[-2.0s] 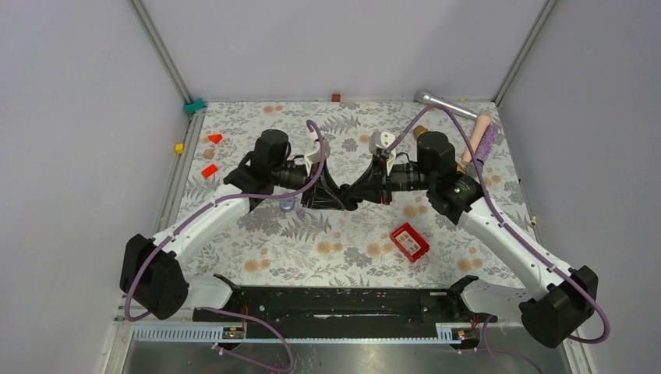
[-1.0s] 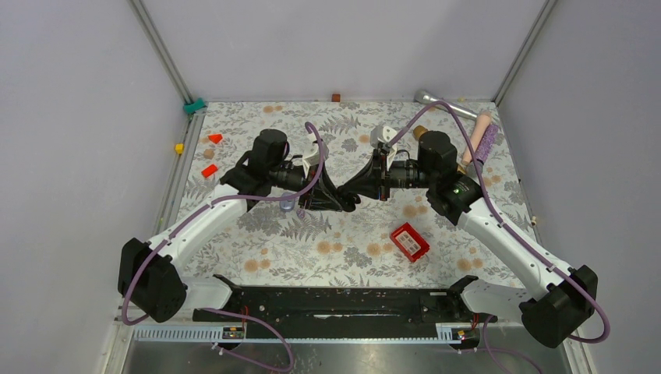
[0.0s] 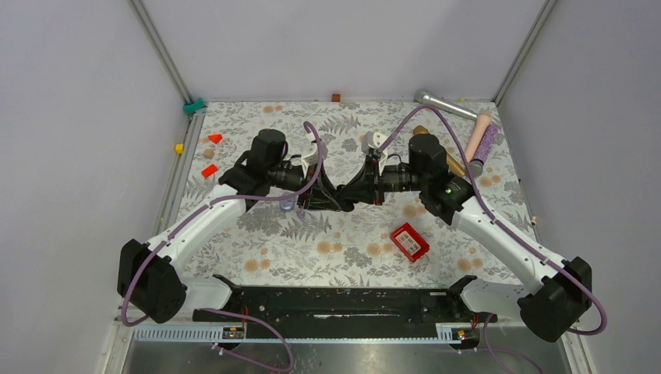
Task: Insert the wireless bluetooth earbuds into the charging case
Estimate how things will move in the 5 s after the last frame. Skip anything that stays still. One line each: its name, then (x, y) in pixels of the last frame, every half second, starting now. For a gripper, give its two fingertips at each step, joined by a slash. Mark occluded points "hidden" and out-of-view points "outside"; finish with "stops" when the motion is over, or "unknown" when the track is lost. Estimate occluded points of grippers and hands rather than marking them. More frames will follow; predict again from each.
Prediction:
black charging case: (345, 198) (345, 197) (346, 195) (323, 177) (314, 170) (310, 167) stops
black earbud: hidden hidden hidden (314, 189) (314, 189) (314, 189) (314, 189) (314, 190) (314, 193) (313, 200) (311, 202)
robot's left gripper: (343, 201)/(342, 207) (343, 200)/(342, 206) (342, 199)/(341, 205) (321, 181)/(321, 188) (311, 171)/(312, 178) stops
robot's right gripper: (339, 194)/(339, 192) (343, 201)/(344, 187) (349, 181)/(351, 173) (340, 165)/(345, 159) (317, 181)/(321, 178) (308, 188)/(311, 187) (305, 181)/(308, 181) (312, 186)/(315, 185) (313, 191)/(315, 190) (313, 198)/(316, 197) (312, 202)/(313, 202)

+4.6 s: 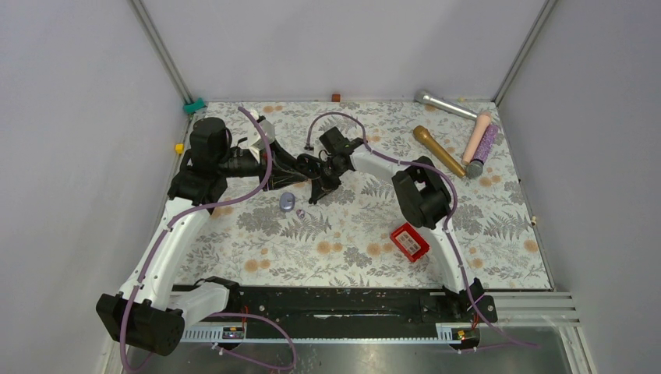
black charging case: (309, 165) (309, 165) (311, 169) (316, 173) (328, 182) (336, 188) stops
black earbud: (313, 201) (311, 202) (330, 172) (357, 162) (356, 177) (348, 189) (344, 192) stops
robot's left gripper: (307, 168)/(308, 175) (307, 168)/(308, 176) (308, 172)/(309, 179) (312, 176)/(312, 183) (326, 187)/(326, 193) (333, 192)/(332, 197) stops
robot's right gripper: (313, 200)/(316, 199) (312, 201)/(313, 201) (331, 173)/(332, 173) (366, 158)/(367, 157) (358, 185)/(359, 184) (348, 191)/(349, 190) (346, 193)/(346, 192) (345, 193)/(345, 192) stops

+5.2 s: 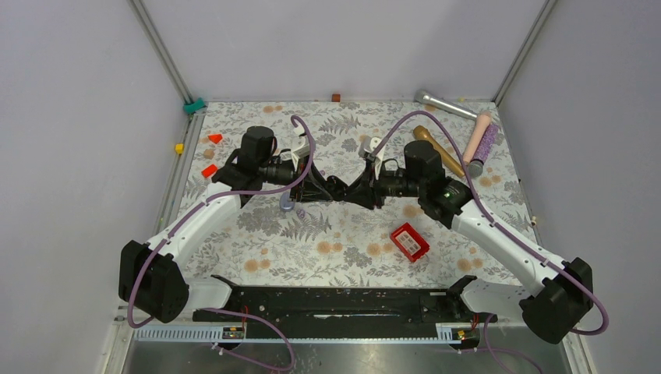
black charging case: (337, 188) (338, 189) (338, 190) (337, 195) (337, 195) (340, 181) (345, 161) (372, 174) (385, 186) (390, 186) (391, 186)
robot's left gripper: (334, 192)/(334, 197) (334, 192)/(334, 197) (334, 194)/(334, 200) (335, 196)/(334, 202) (335, 196)/(335, 202) (332, 177)/(333, 182) (341, 161)/(343, 166) (371, 177)/(374, 179) (382, 191)/(386, 192) (381, 189)/(392, 191) (376, 184)/(394, 188)
robot's right gripper: (343, 198)/(345, 191) (351, 193)/(354, 185) (351, 186)/(361, 168) (347, 192)/(361, 168) (347, 187)/(363, 163) (366, 163)/(391, 146) (400, 141)/(431, 132) (413, 137)/(446, 130) stops

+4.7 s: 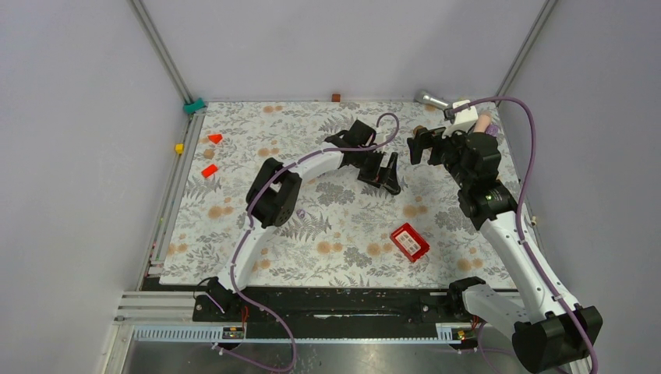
robot's left gripper: (380, 186)/(398, 189) (361, 161)/(380, 169) (288, 145)/(311, 158) (273, 180)/(296, 193) (275, 189)/(296, 203) (267, 189)/(289, 205) (261, 186)/(283, 202) (253, 183)/(276, 197) (263, 181)/(285, 194) (274, 190)/(291, 202) (276, 191)/(292, 201)
robot's right gripper: (409, 138)/(441, 131) (409, 138)/(440, 131) (404, 142)/(433, 135) (403, 143)/(431, 135) (400, 144)/(427, 137) (400, 144)/(426, 137) stops

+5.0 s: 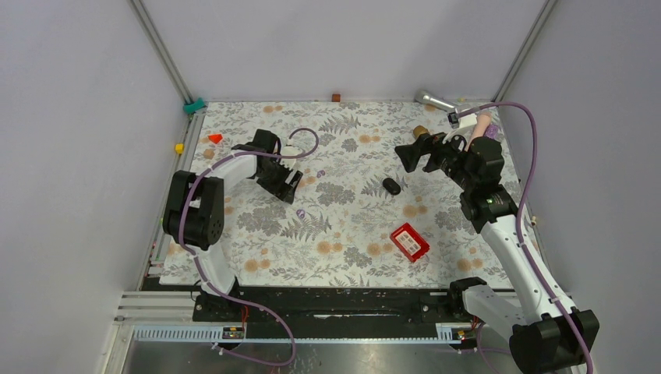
robot's left gripper: (277, 191)/(292, 201) (277, 190)/(292, 200) (279, 190)/(292, 198) (285, 186)/(297, 195) (318, 195)/(326, 208) (337, 188)/(344, 203) (336, 187)/(343, 202) (337, 186)/(344, 201) (334, 182)/(345, 205) (326, 175)/(332, 196) (344, 196)/(343, 213)
robot's right gripper: (397, 147)/(422, 139) (396, 148)/(421, 140) (396, 148)/(421, 140) (391, 150)/(415, 143) (375, 158)/(390, 156) (351, 180)/(363, 181) (343, 190)/(352, 189) (340, 190)/(344, 189) (340, 190)/(343, 190) (343, 190)/(344, 187) (347, 194)/(349, 189)

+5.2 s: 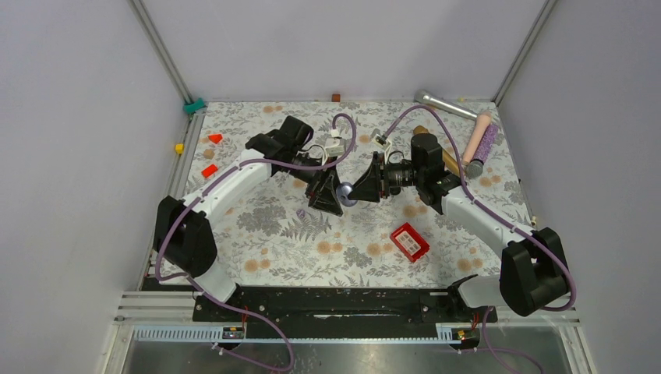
lavender charging case: (346, 194) (346, 194) (346, 195) (346, 197) (346, 197) (346, 196) (345, 191) (333, 177) (307, 162) (300, 169) (292, 176)
robot's left gripper: (345, 198)/(344, 213) (345, 202)/(345, 212) (347, 201)/(346, 209) (346, 201)/(346, 206) (346, 201)/(346, 206) (345, 199)/(345, 204) (343, 199)/(343, 204) (330, 177)/(331, 183) (306, 167)/(308, 173) (290, 176)/(292, 182) (288, 182)/(290, 189)
robot's right gripper: (348, 196)/(349, 191) (347, 196)/(348, 191) (346, 197)/(347, 192) (346, 199)/(346, 194) (345, 200)/(346, 193) (353, 195)/(355, 187) (362, 187)/(364, 176) (364, 183)/(368, 172) (363, 176)/(369, 169) (344, 171)/(351, 166) (330, 165)/(337, 165)

